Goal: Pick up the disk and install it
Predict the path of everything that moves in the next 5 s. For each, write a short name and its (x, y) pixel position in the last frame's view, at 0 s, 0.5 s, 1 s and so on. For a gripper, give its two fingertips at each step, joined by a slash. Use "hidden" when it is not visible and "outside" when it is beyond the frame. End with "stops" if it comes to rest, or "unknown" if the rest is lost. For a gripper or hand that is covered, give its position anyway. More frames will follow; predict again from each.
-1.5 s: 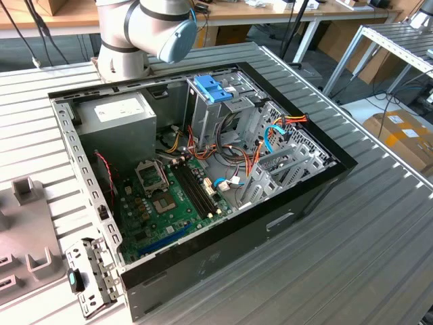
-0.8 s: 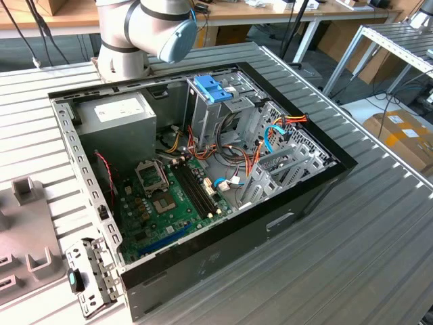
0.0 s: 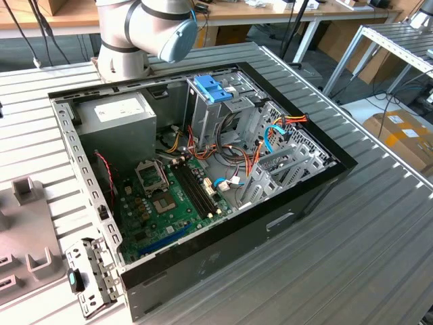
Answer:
hard disk in blue caddy: hidden hidden hidden hidden (3, 93) (3, 91) (4, 89) (4, 85) (5, 80) (5, 77) (7, 70)

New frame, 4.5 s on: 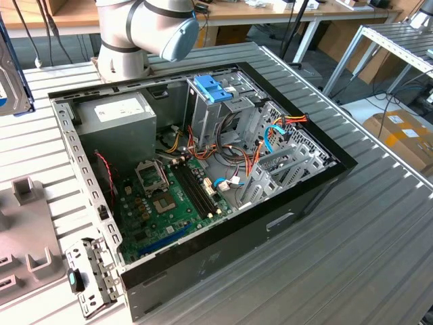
hard disk in blue caddy: (5, 77) (7, 70) (11, 65) (15, 60) (21, 59) (27, 57) (34, 56) (40, 55) (48, 55) (56, 54) (68, 53)
gripper: outside outside outside outside outside (3, 24)/(6, 34) (12, 23)/(16, 33) (24, 22)/(28, 32) (33, 21)/(37, 31) (43, 21)/(48, 30) (55, 20)/(60, 29)

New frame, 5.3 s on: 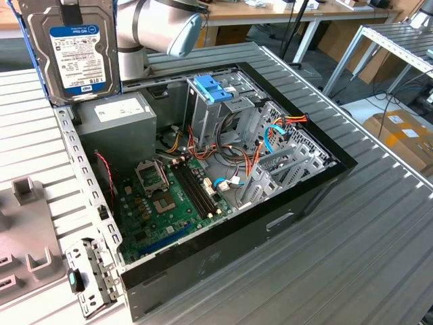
hard disk in blue caddy: (76, 52) (87, 51) (94, 50) (101, 49) (108, 49) (110, 49) (115, 48) (125, 47) (139, 46) (149, 45) (156, 45)
gripper: (69, 19)/(74, 28) (82, 18)/(88, 27) (91, 17)/(97, 26) (98, 17)/(104, 25) (107, 16)/(114, 25) (108, 16)/(114, 25) (111, 16)/(118, 24) (122, 15)/(129, 23) (139, 14)/(146, 22) (147, 14)/(154, 21) (156, 13)/(163, 21)

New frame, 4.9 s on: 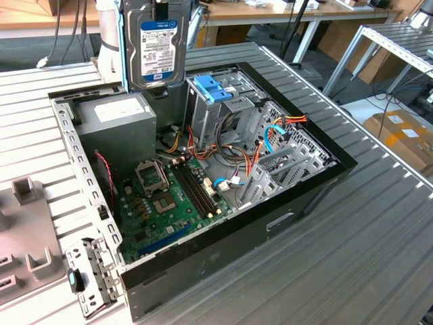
hard disk in blue caddy: (154, 45) (163, 44) (172, 43) (180, 43) (185, 42) (192, 42) (199, 41) (206, 41) (212, 40) (218, 39) (226, 38)
gripper: (154, 13)/(162, 21) (163, 13)/(170, 20) (169, 12)/(177, 20) (179, 12)/(186, 19) (186, 11)/(193, 18) (193, 11)/(201, 18) (201, 10)/(209, 17) (208, 10)/(216, 16) (214, 9)/(222, 16) (219, 9)/(228, 16) (230, 8)/(238, 15)

